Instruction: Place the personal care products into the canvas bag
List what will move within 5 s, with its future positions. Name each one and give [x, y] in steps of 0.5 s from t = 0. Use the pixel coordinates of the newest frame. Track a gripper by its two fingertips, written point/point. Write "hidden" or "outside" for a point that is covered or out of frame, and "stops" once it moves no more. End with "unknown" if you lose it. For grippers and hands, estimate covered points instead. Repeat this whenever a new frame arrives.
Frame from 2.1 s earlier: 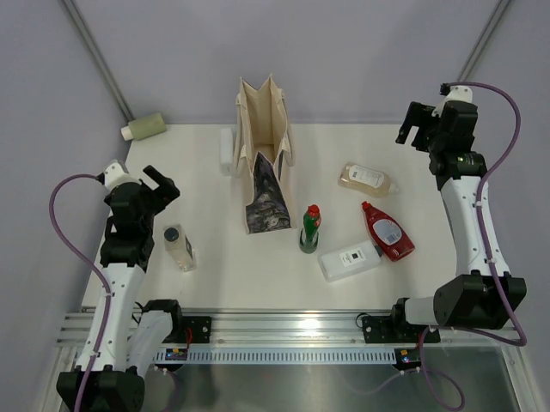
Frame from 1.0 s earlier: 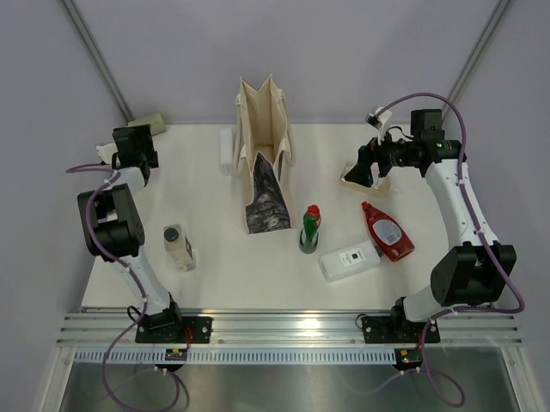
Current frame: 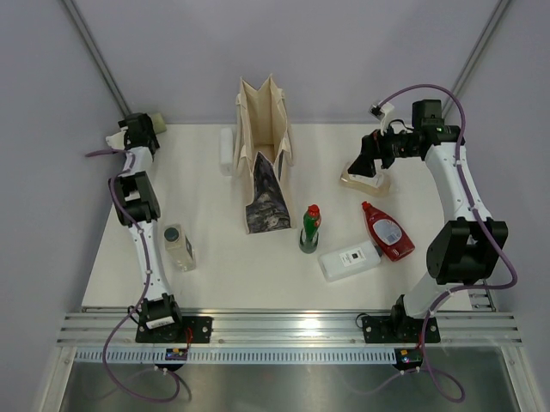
pale green bottle with white cap: [144, 127] [147, 130] [151, 146] [159, 169] [164, 172] [174, 168] [207, 132] [230, 91] [269, 100] [266, 118] hidden
robot's left gripper: [151, 138]/[143, 119] [151, 134]/[143, 120] [157, 163]/[153, 147] [158, 181]/[163, 160] [164, 184]/[173, 169] [171, 176]/[180, 161] [206, 138]/[216, 128] [231, 101]/[242, 97] [263, 117]/[279, 114] [253, 123]/[274, 119] [251, 110]/[274, 107]
robot's right gripper: [349, 171]/[362, 158] [349, 170]/[363, 158] [349, 171]/[363, 158] [351, 173]/[364, 158] [352, 174]/[365, 157] [352, 176]/[365, 159] [352, 177]/[365, 161] [351, 177]/[364, 161] [351, 180]/[364, 165] [350, 182]/[362, 167] [336, 207]/[344, 189]

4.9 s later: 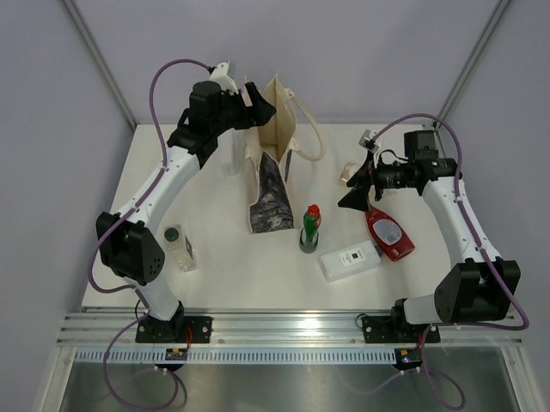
green bottle with red cap: [310, 230] [310, 230] [310, 230] [314, 228] [332, 223] [336, 194] [325, 129] [277, 114] [272, 140] hidden hidden
robot's left gripper: [252, 112]/[274, 108] [226, 106]/[255, 110] [183, 151]/[215, 151] [168, 172]/[199, 169] [168, 179]/[199, 175] [170, 178]/[201, 174] [163, 179]/[195, 175] [158, 201]/[187, 189] [150, 237]/[176, 214] [159, 244]/[188, 225] [165, 239]/[188, 228]
robot's right gripper: [338, 203]/[346, 185] [307, 231]/[327, 216] [302, 223]/[329, 216] [308, 217]/[320, 215] [332, 206]/[342, 205] [342, 181]/[348, 184] [344, 105]/[347, 108] [280, 95]/[285, 95] [261, 137]/[268, 131] [256, 137]/[270, 119] [265, 143]/[276, 122]

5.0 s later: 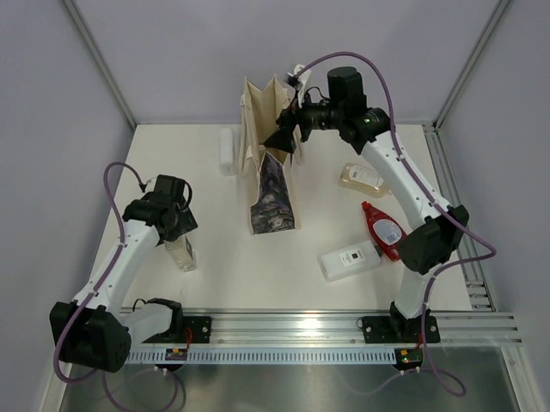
clear bottle with black label: [180, 248] [186, 245] [208, 234] [212, 203] [206, 153] [220, 118] [245, 117] [260, 131] [276, 153] stops
robot's left gripper: [165, 239]/[188, 228] [173, 234]/[186, 227] [192, 228]/[200, 219] [195, 200]/[199, 190] [184, 151]/[185, 140] [201, 114]/[201, 103] [229, 111]/[234, 101] [247, 120]/[258, 113] [251, 114]/[275, 107] [220, 123]/[250, 123] [184, 193]/[214, 189]
robot's right gripper: [265, 143]/[277, 122] [303, 132]/[314, 116] [322, 147]/[333, 135] [331, 157]/[343, 150] [330, 173]/[340, 168] [330, 173]/[340, 167] [330, 174]/[340, 169] [330, 176]/[340, 170] [331, 181]/[342, 173] [350, 186]/[361, 168] [363, 189]/[372, 170]

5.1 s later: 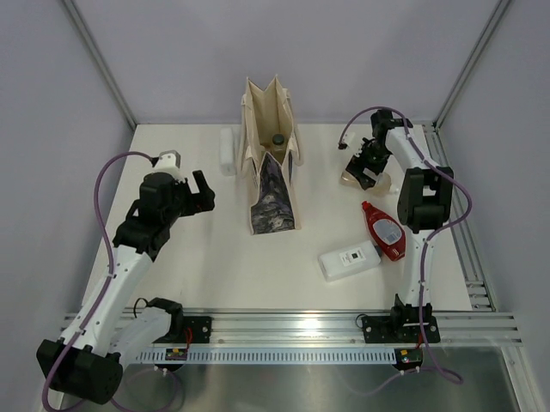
clear bottle with black label: [278, 154] [278, 154] [278, 154] [278, 154] [278, 154] [278, 154] [278, 154] hidden [278, 147] [280, 144] [281, 143]
amber bottle with white cap: [367, 179] [367, 179] [367, 176] [357, 153] [334, 121] [292, 108] [267, 112] [268, 122] [264, 152] [263, 157] [262, 158]
robot's left gripper: [183, 197]/[212, 192] [184, 195]/[212, 188] [184, 193]/[212, 184] [186, 193]/[212, 184] [187, 194]/[212, 183] [187, 193]/[212, 182] [187, 194]/[211, 183] [188, 192]/[211, 181] [200, 186]/[222, 175] [208, 163]/[230, 155] [219, 151]/[237, 145]
robot's right gripper: [363, 189]/[373, 170] [363, 193]/[371, 176] [359, 189]/[371, 178] [346, 154]/[358, 154] [330, 117]/[342, 121] [269, 101]/[287, 103] [249, 101]/[271, 103] [252, 113]/[275, 115] [250, 92]/[277, 93] [277, 115]/[291, 100] [342, 146]/[357, 136]

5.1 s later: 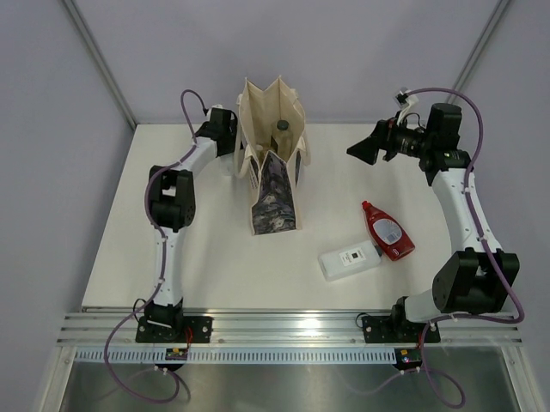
plain white bottle with dark cap: [227, 151] [225, 155] [216, 173] [210, 192] [213, 176] [234, 135] [266, 107] [274, 117] hidden [272, 168] [272, 168]
robot's left gripper: [219, 153]/[236, 148] [221, 157]/[233, 154] [210, 176]/[220, 170] [214, 202]/[221, 194] [209, 187]/[214, 181] [233, 139]/[239, 136] [267, 106]/[276, 103] [273, 123]/[285, 122] [262, 106]/[284, 109] [207, 137]/[238, 144] [182, 180]/[214, 178]
robot's right gripper: [347, 150]/[362, 142] [352, 154]/[366, 148] [353, 160]/[367, 155] [352, 165]/[365, 159] [352, 172]/[364, 165] [351, 173]/[364, 166] [351, 179]/[364, 170] [356, 201]/[363, 181] [342, 244]/[335, 217] [349, 271]/[339, 245] [349, 269]/[343, 246]

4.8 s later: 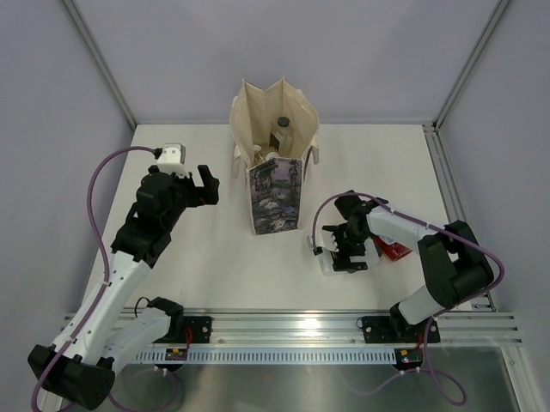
white bottle with printed label: [349, 257] [344, 257] [334, 214] [312, 140] [279, 106] [268, 128] [269, 147] [271, 165] stops
robot's left gripper: [186, 180]/[217, 179] [181, 180]/[212, 178] [183, 183]/[213, 178] [183, 187]/[213, 180] [182, 191]/[211, 184] [183, 193]/[211, 185] [184, 191]/[212, 184] [182, 193]/[210, 185] [180, 195]/[208, 187] [181, 200]/[209, 192] [180, 200]/[208, 192]
robot's right gripper: [350, 271]/[342, 246] [342, 270]/[340, 249] [324, 221]/[331, 206] [300, 139]/[310, 126] [265, 100]/[283, 95] [253, 130]/[271, 126] [253, 142]/[272, 133] [308, 116]/[323, 96] [372, 234]/[393, 221] [378, 239]/[400, 226] [376, 246]/[397, 230]

